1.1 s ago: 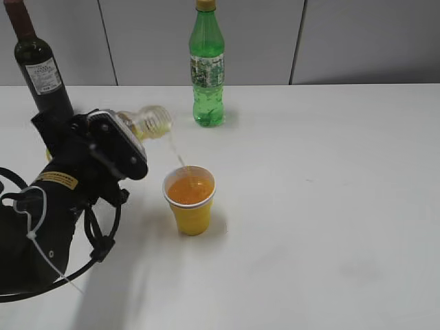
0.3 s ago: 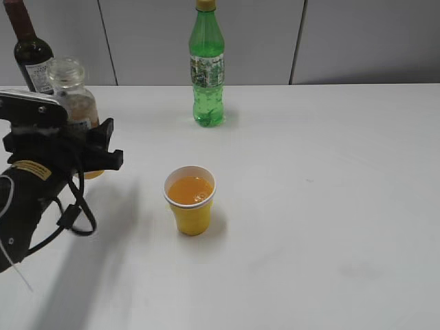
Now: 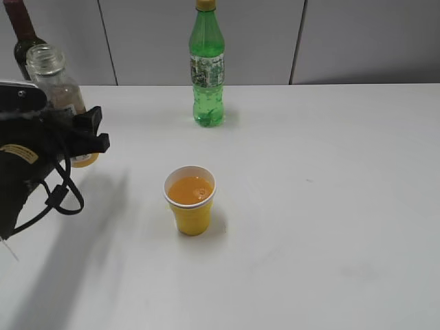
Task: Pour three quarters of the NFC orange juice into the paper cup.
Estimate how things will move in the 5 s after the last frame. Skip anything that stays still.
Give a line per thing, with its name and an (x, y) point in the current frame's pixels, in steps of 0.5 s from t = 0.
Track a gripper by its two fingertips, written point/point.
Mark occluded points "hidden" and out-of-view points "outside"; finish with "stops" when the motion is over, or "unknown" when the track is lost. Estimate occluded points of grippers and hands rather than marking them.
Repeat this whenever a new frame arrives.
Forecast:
clear orange juice bottle: (65, 111) (78, 112) (91, 114) (94, 114) stops
robot's left gripper: (47, 108)/(78, 108) (62, 83)/(91, 83) (79, 114)/(105, 115) (79, 113)/(106, 115) (63, 114)/(102, 117) (13, 119)/(58, 122) outside/(16, 88) outside outside outside outside

